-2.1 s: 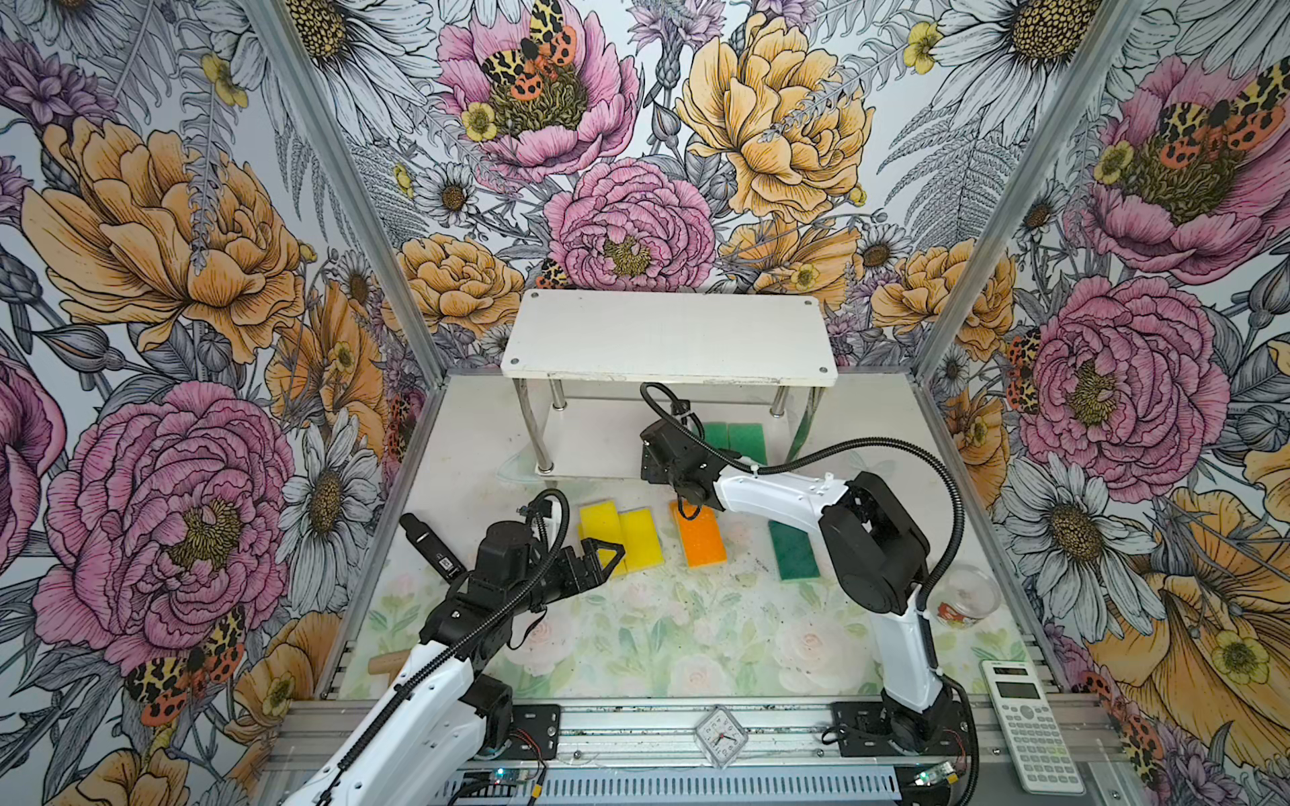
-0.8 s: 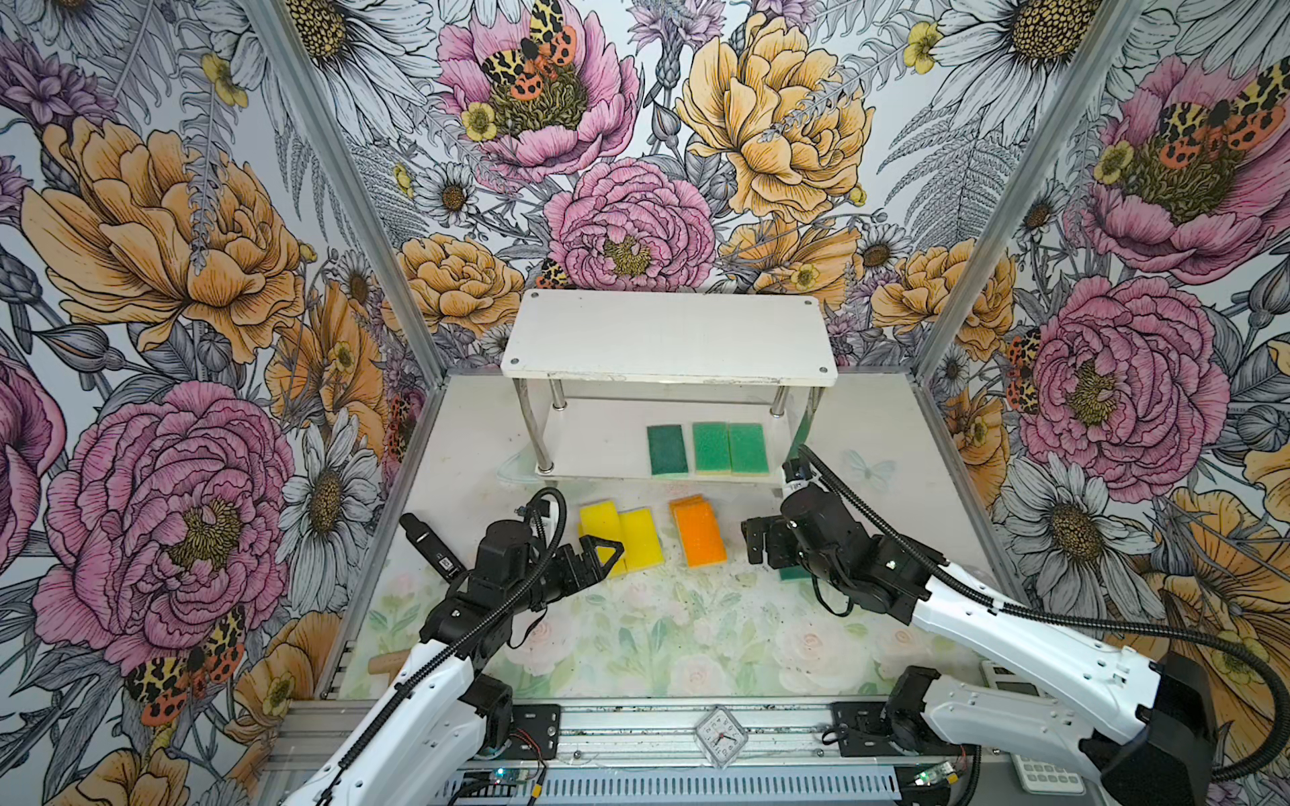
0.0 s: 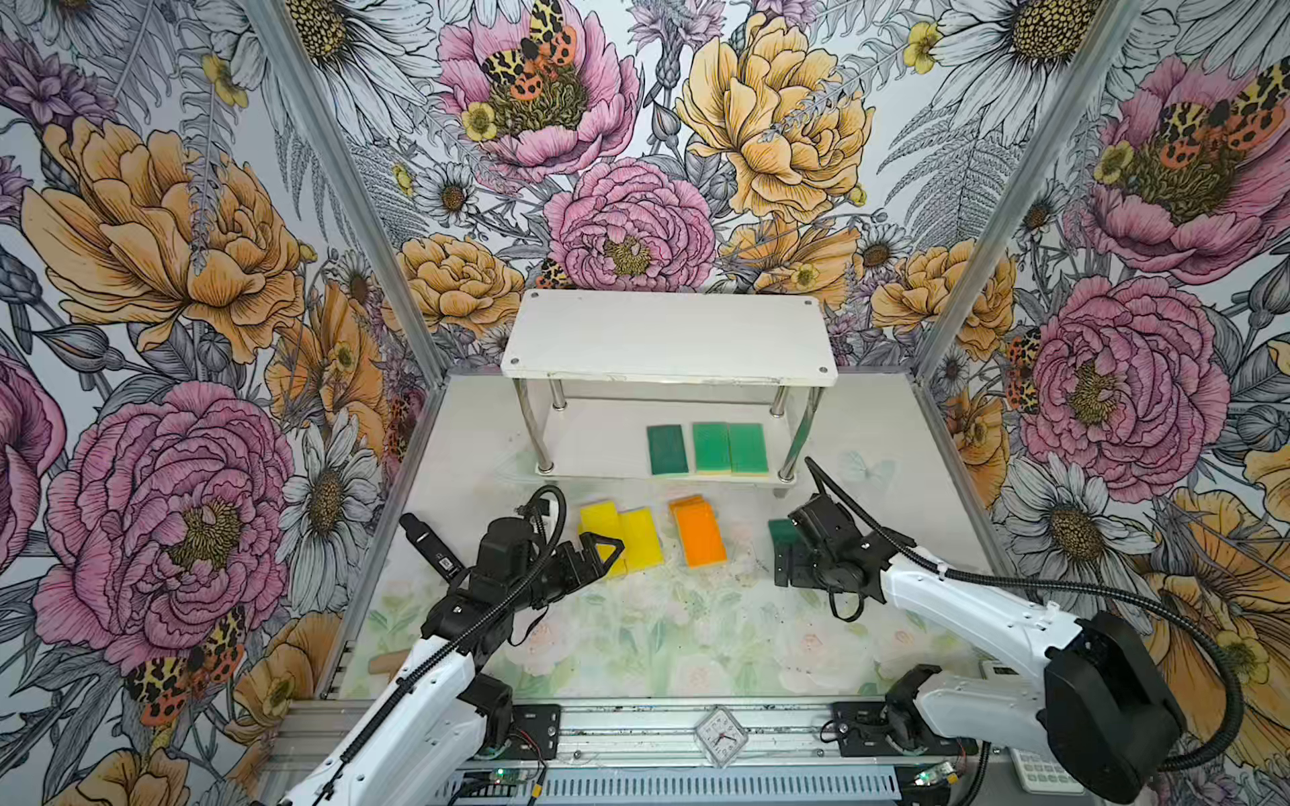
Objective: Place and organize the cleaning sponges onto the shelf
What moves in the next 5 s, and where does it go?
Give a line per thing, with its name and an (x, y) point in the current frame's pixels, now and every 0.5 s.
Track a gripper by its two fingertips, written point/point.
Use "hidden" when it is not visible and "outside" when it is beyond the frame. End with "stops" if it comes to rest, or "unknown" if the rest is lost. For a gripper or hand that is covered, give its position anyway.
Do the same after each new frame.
dark green sponge: (792, 548) (792, 548) (792, 548) (792, 548) (791, 547) (790, 545) (787, 543) (785, 544) (785, 539) (763, 509) (716, 471)
robot's right gripper: (779, 567)/(832, 571) (774, 570)/(824, 571) (775, 566)/(817, 566) (776, 566)/(815, 567) (777, 566)/(813, 566) (776, 563)/(810, 564) (774, 561)/(808, 562) (771, 563)/(807, 564) (771, 562)/(806, 563) (763, 543)/(795, 544) (704, 489)/(736, 488)

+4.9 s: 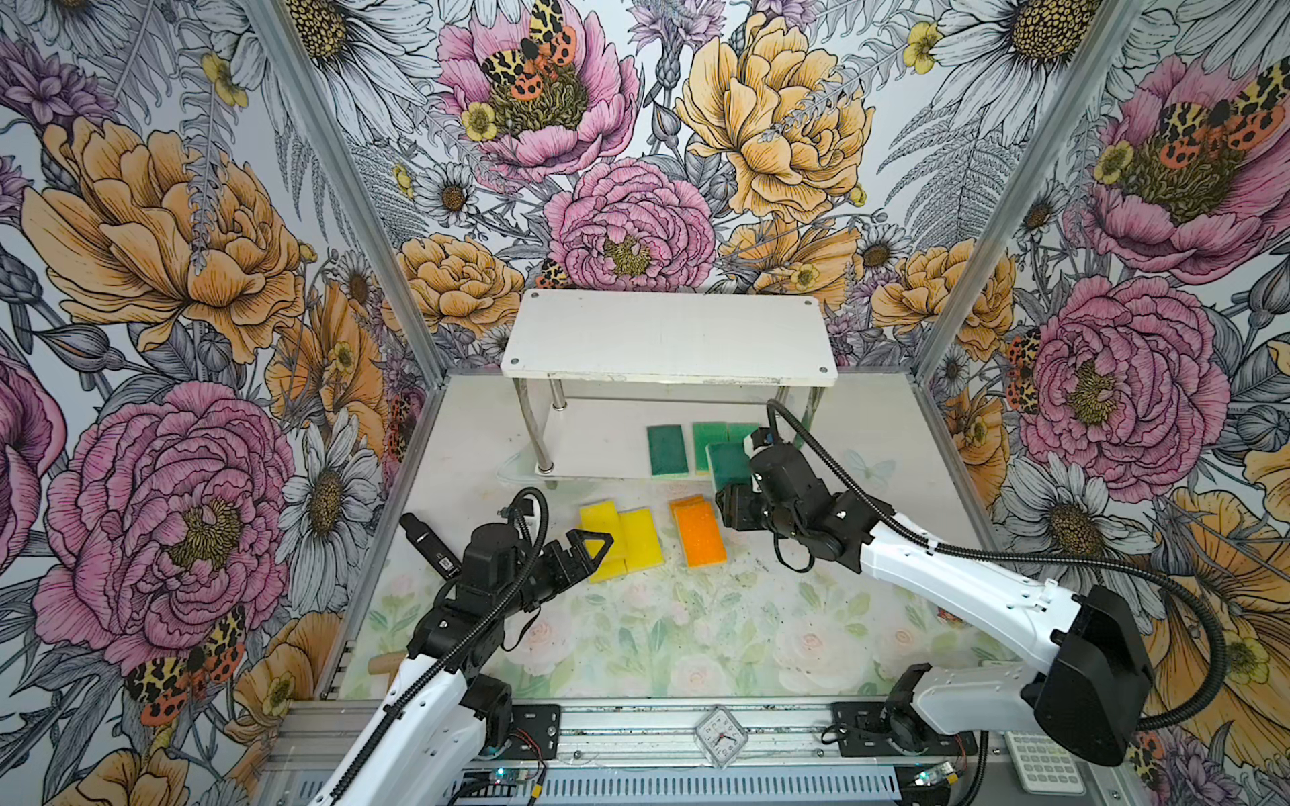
dark green sponge: (732, 474) (656, 460) (617, 450) stops
robot's right gripper: (718, 497)/(750, 497) (642, 485)/(674, 482) (597, 470)/(630, 469) (594, 465)/(626, 466) (593, 458)/(625, 460) (593, 455)/(625, 457) (597, 452)/(629, 454) (596, 453)/(630, 456) (595, 454)/(630, 456) stops

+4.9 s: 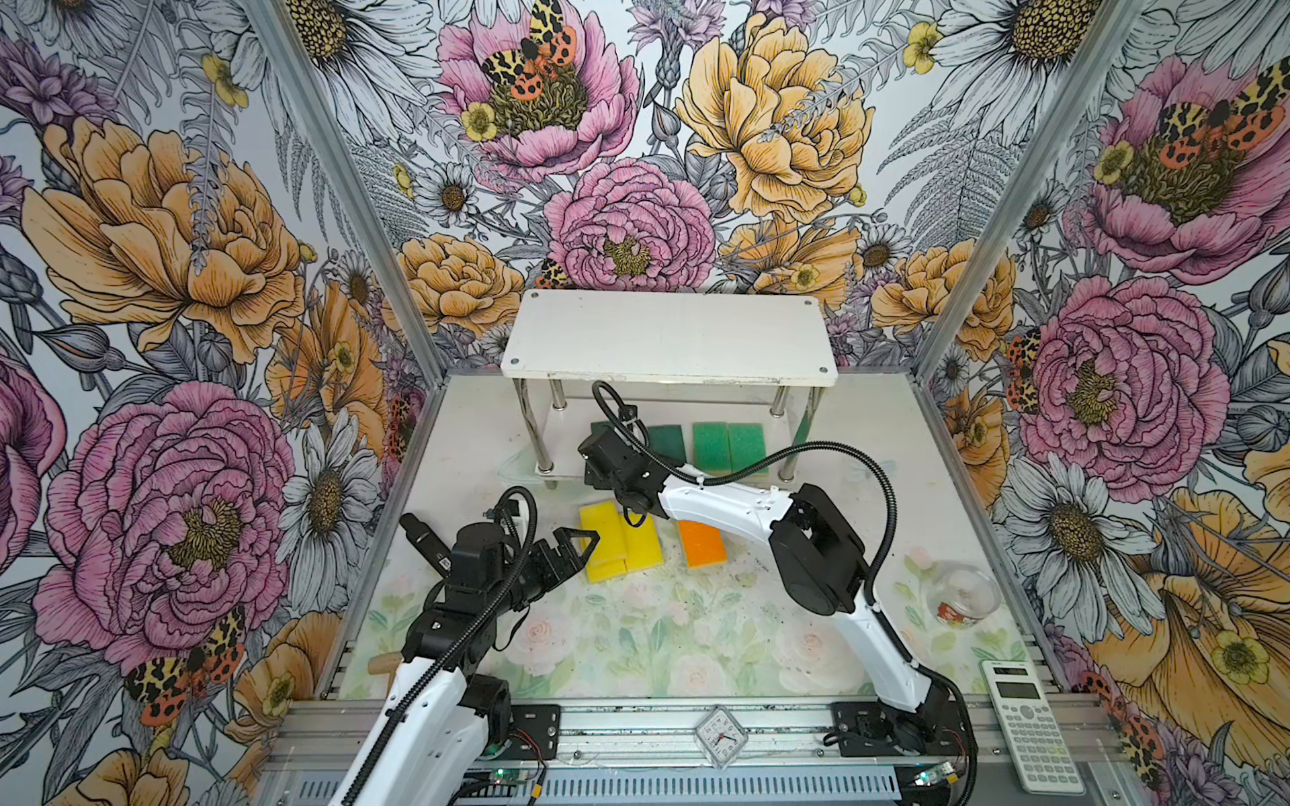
robot's right gripper: (595, 457)/(637, 459) (600, 461)/(646, 457) (626, 512)/(670, 494) (664, 547)/(708, 526) (689, 550)/(733, 533) (690, 552)/(732, 538) (683, 564)/(726, 549) (686, 564)/(728, 551) (689, 560)/(727, 549) stops

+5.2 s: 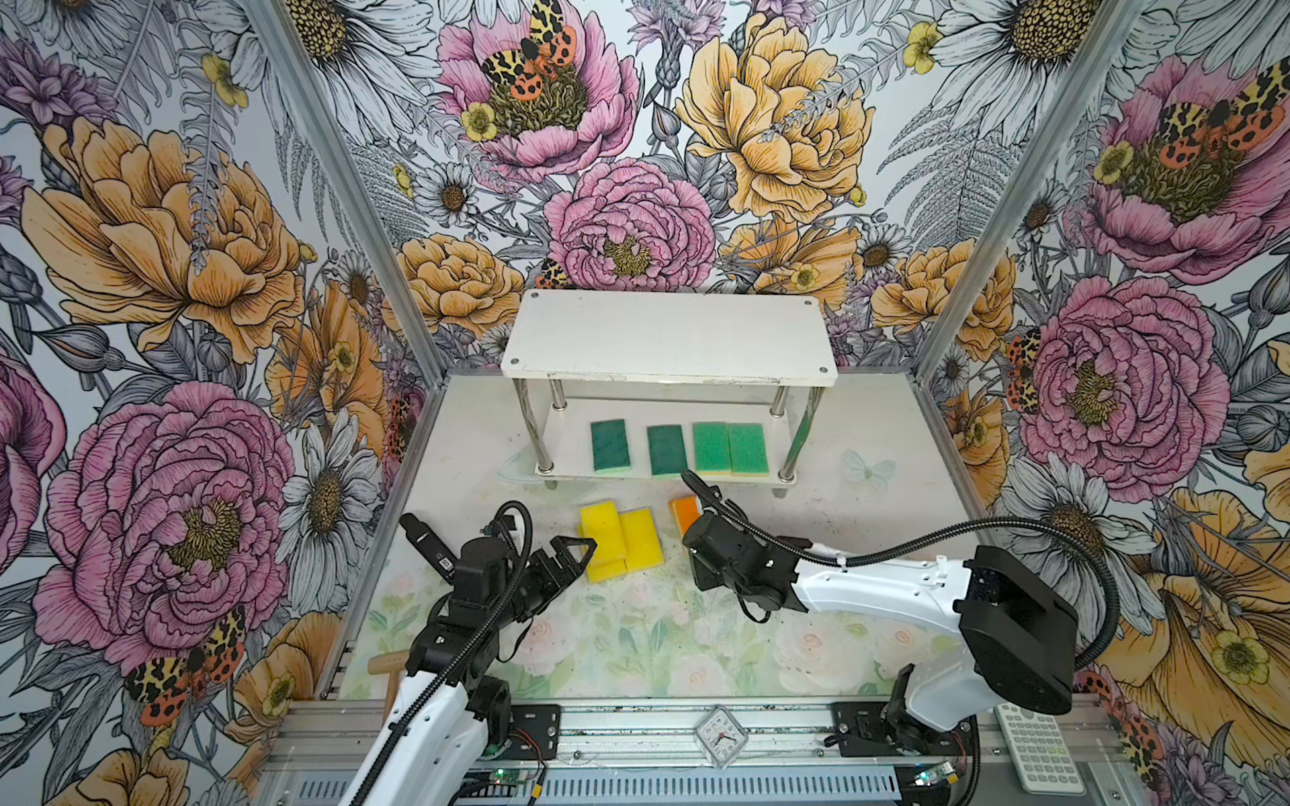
orange sponge: (697, 528) (696, 523) (693, 513) (695, 498) (712, 465) (750, 397) (790, 330) stops
robot's right gripper: (693, 553)/(721, 546) (694, 552)/(719, 543) (692, 543)/(717, 533) (698, 532)/(723, 519) (717, 504)/(742, 489) (757, 436)/(787, 423) (785, 370)/(819, 363) (782, 348)/(814, 348) (772, 351)/(802, 351) stops

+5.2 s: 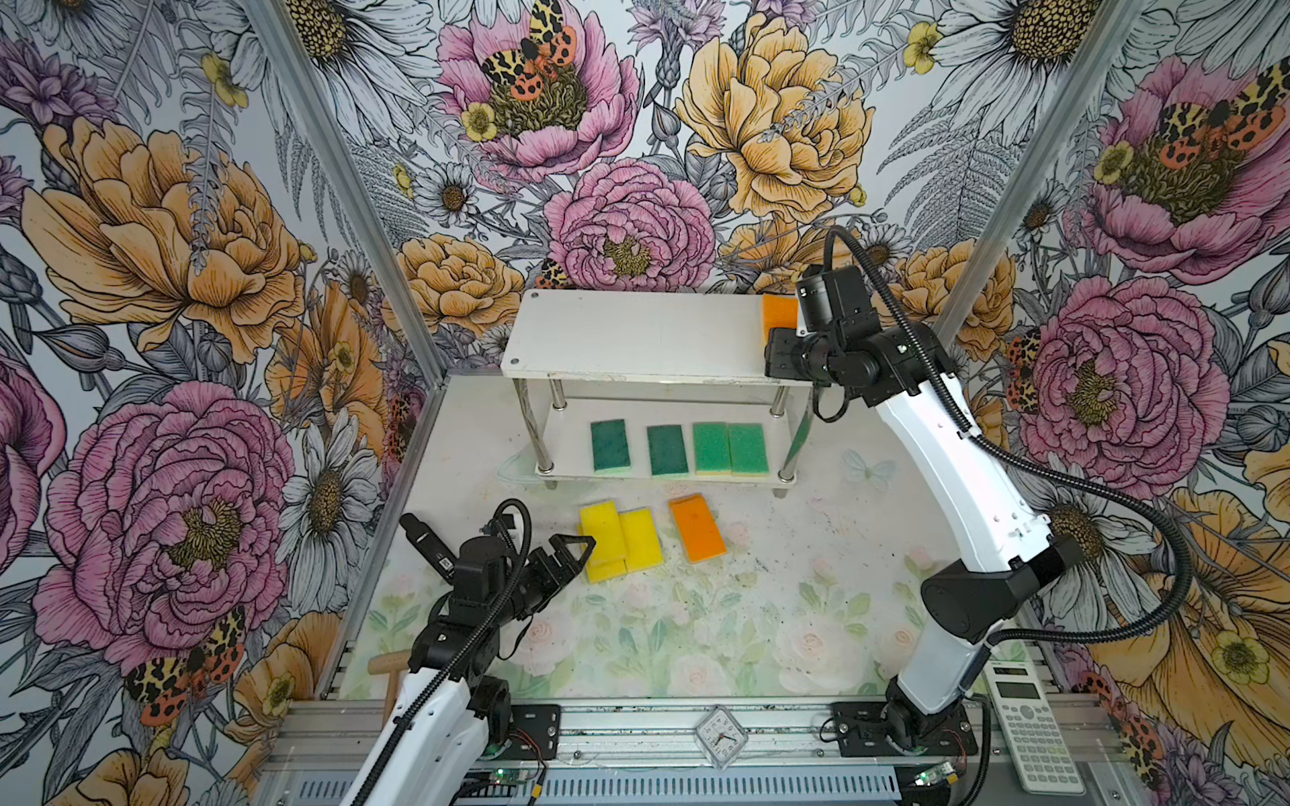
robot's right gripper: (769, 351)/(805, 353) (767, 351)/(807, 353) (764, 347)/(807, 350) (761, 347)/(807, 350) (762, 344)/(811, 348) (788, 351)/(840, 353) (777, 441)/(829, 429) (759, 512)/(806, 493) (724, 545)/(767, 524) (705, 556)/(747, 536) (695, 563)/(736, 543)

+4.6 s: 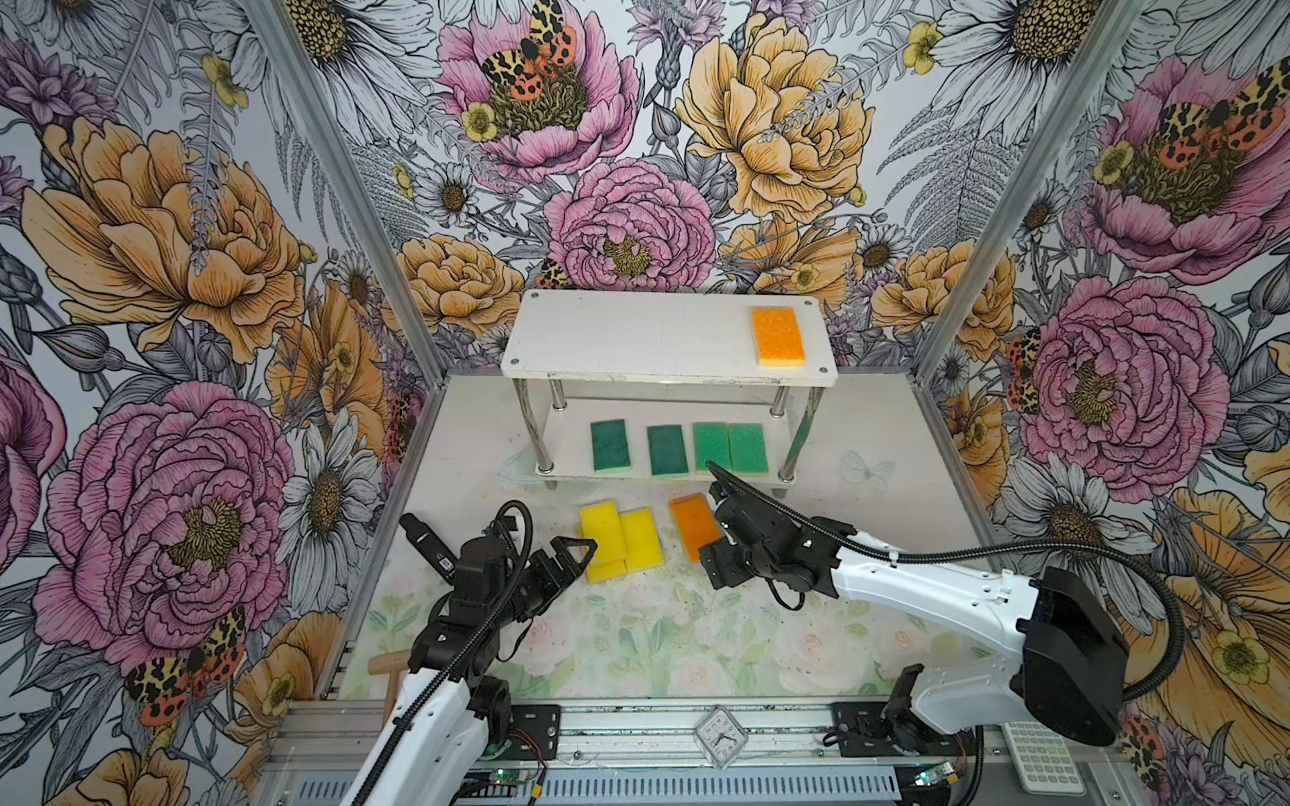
orange sponge: (697, 526) (697, 526) (697, 526) (697, 526) (697, 525) (696, 524) (697, 522) (704, 520) (716, 508) (729, 484) (738, 461)
robot's right gripper: (703, 560)/(744, 540) (693, 560)/(734, 541) (685, 553)/(726, 535) (682, 553)/(720, 536) (686, 549)/(721, 535) (690, 545)/(717, 535) (691, 544)/(716, 534) (698, 544)/(724, 535) (711, 533)/(737, 525) (728, 514)/(754, 505) (737, 494)/(763, 484)

